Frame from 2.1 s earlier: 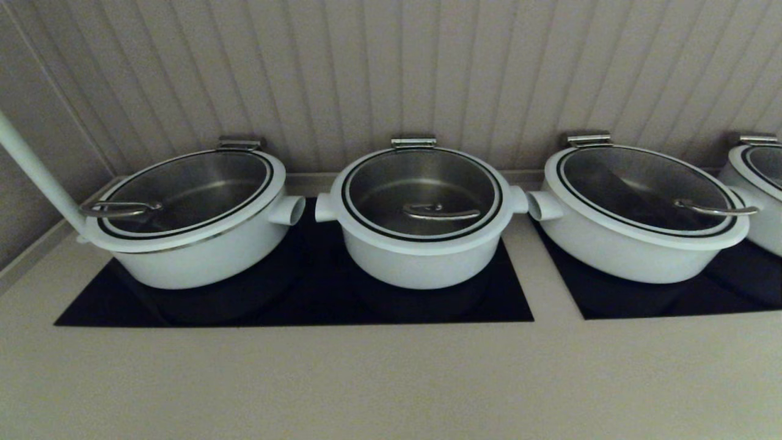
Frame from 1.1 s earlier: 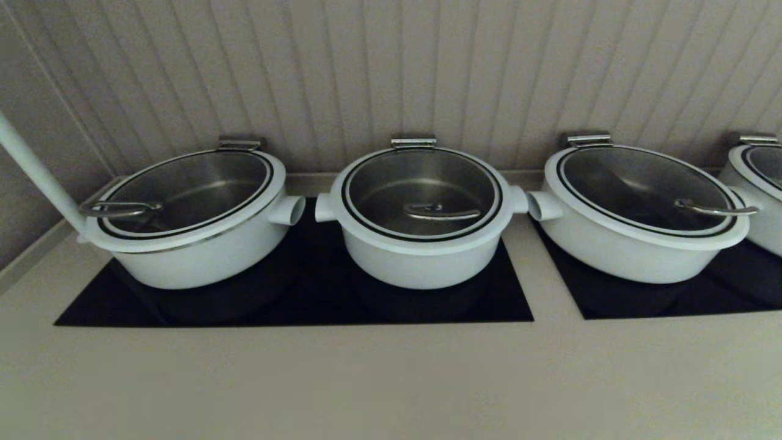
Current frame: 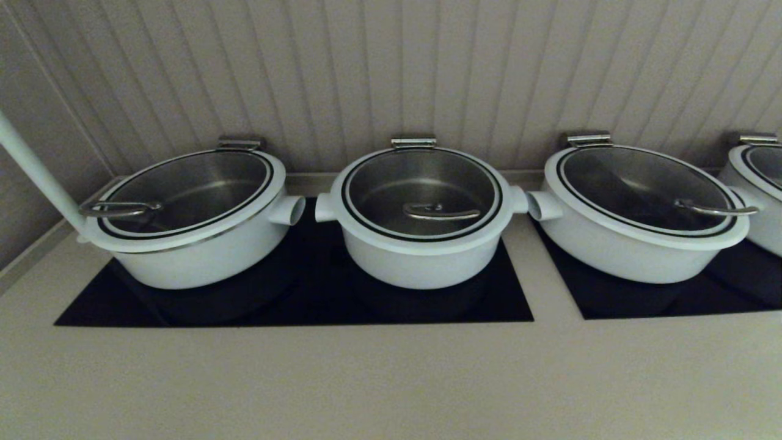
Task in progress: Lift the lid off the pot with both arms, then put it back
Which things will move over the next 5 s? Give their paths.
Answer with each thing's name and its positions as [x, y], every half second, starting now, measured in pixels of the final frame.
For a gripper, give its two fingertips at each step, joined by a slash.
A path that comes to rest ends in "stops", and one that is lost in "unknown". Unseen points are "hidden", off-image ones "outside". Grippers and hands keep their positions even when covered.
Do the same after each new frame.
robot's right gripper: outside [778, 328]/[779, 324] [707, 314]/[707, 311] [582, 279]/[582, 276] [506, 265]/[507, 262] [480, 246]/[481, 245] [457, 237]/[459, 236] [449, 227]/[451, 226] [440, 218]/[442, 217] [441, 213]/[443, 212] [440, 197]/[442, 196]

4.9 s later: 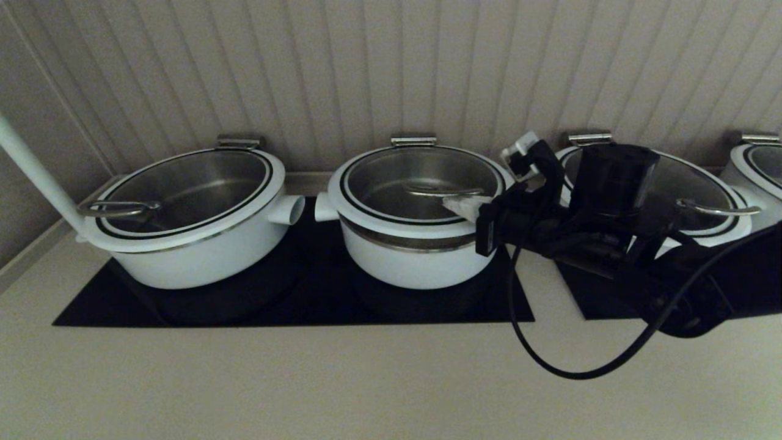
robot's left gripper: outside outside outside outside outside outside outside outside [84, 347]/[86, 349] [205, 289]/[206, 291] [273, 286]/[274, 287]
robot's right gripper: [441, 199]/[442, 198] [442, 195]/[443, 194] [443, 192]/[444, 190] [446, 190]/[448, 189] [452, 188]/[454, 187] [451, 191]/[453, 190] [450, 180]/[451, 179] [448, 175]/[450, 174] [447, 170]/[448, 169] stops

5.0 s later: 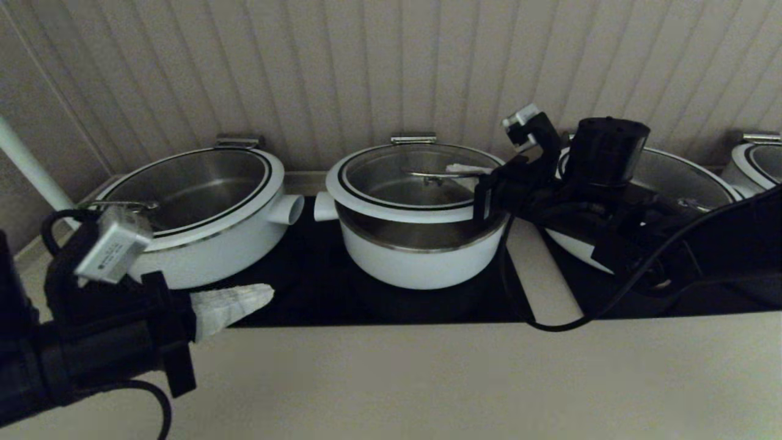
robot's left gripper: [273, 286]/[274, 287] [309, 284]/[310, 285] [344, 250]/[346, 251] [368, 241]/[369, 242] [379, 233]/[381, 234] [382, 223]/[384, 224] [383, 220]/[385, 220] [384, 218]/[386, 218] [385, 217]/[387, 218] stops
robot's right gripper: [443, 170]/[445, 169] [441, 161]/[443, 160] [441, 161]/[443, 160] [441, 161]/[443, 160] [441, 159]/[443, 158] [444, 158]/[446, 157] [455, 171]/[456, 170] [482, 173]/[484, 172] [559, 190]/[561, 188] [657, 321]/[658, 319] [640, 369]/[641, 367]

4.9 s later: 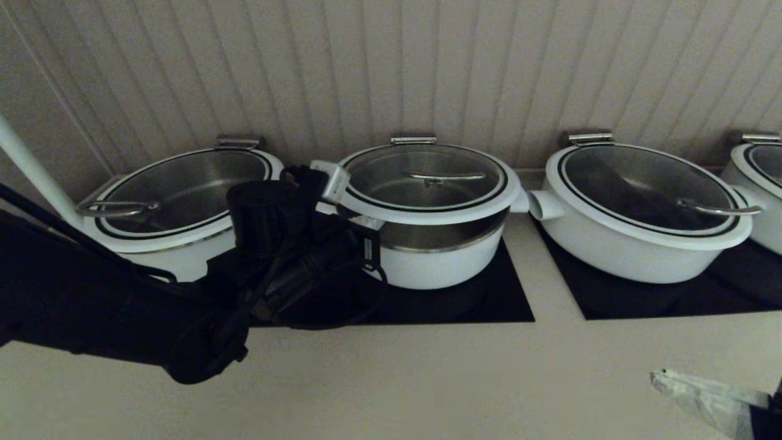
robot's left gripper: [383, 213]/[384, 213] [388, 198]/[389, 199] [389, 202]/[390, 202] [381, 200]/[382, 200] stops
robot's right gripper: [644, 376]/[645, 374] [617, 322]/[618, 320] [599, 288]/[601, 287] [556, 252]/[558, 251] [535, 265]/[536, 264] [523, 247]/[525, 246] [511, 231]/[513, 230] [503, 213]/[505, 212] [503, 214]/[505, 213] [508, 241]/[510, 240] [497, 229]/[499, 228]

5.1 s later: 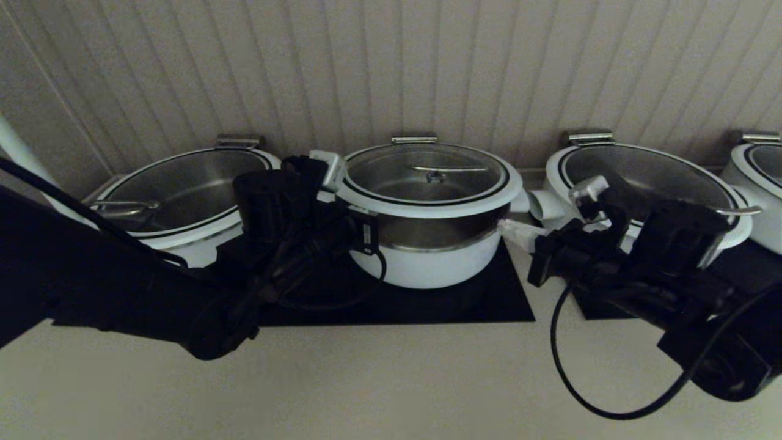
glass pot lid with white rim: [426, 177] [426, 177] [426, 176] [426, 171] [426, 166] [427, 160] [427, 149] [427, 138] [427, 126] [428, 116] [430, 105]
robot's left gripper: [378, 200]/[380, 200] [378, 200]/[380, 201] [378, 201]/[380, 201] [376, 207]/[378, 207] [369, 224]/[371, 225] [368, 225]/[370, 226] [368, 226]/[370, 227] [369, 227]/[370, 228] [368, 231]/[370, 231] stops
robot's right gripper: [495, 225]/[497, 225] [483, 214]/[484, 213] [477, 195]/[479, 194] [477, 187]/[479, 186] [477, 182]/[478, 181] [480, 164]/[482, 163] [481, 146]/[482, 145] [481, 132]/[483, 131] [481, 123]/[483, 122] [489, 111]/[490, 110] [495, 99]/[497, 98]

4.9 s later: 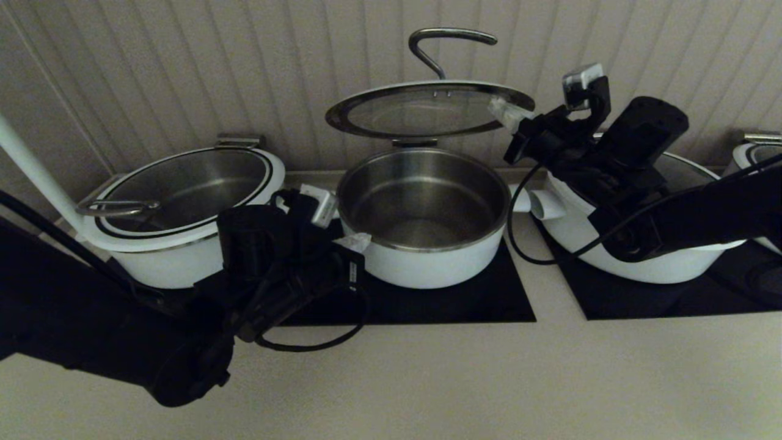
glass pot lid with white rim: [430, 106] [430, 99] [430, 90] [430, 90] [432, 90] [433, 89] [435, 89] [437, 88] [439, 91] [436, 94] [433, 99]
robot's left gripper: [367, 235]/[369, 235] [367, 238]/[369, 238] [367, 230]/[369, 231] [351, 207]/[353, 207] [258, 221]/[260, 222] [152, 275]/[154, 276] [35, 378]/[39, 378] [1, 430]/[5, 430] [2, 432]/[5, 431] [6, 437]/[10, 436] [7, 437]/[11, 437]
robot's right gripper: [495, 100]/[497, 99] [494, 90]/[496, 89] [495, 81]/[497, 80] [498, 81]/[499, 81] [502, 81]/[504, 81] [502, 81]/[503, 80] [508, 78]/[510, 77] [511, 73]/[512, 72] [510, 78]/[511, 77] [512, 92]/[514, 91] [515, 92]/[516, 92]

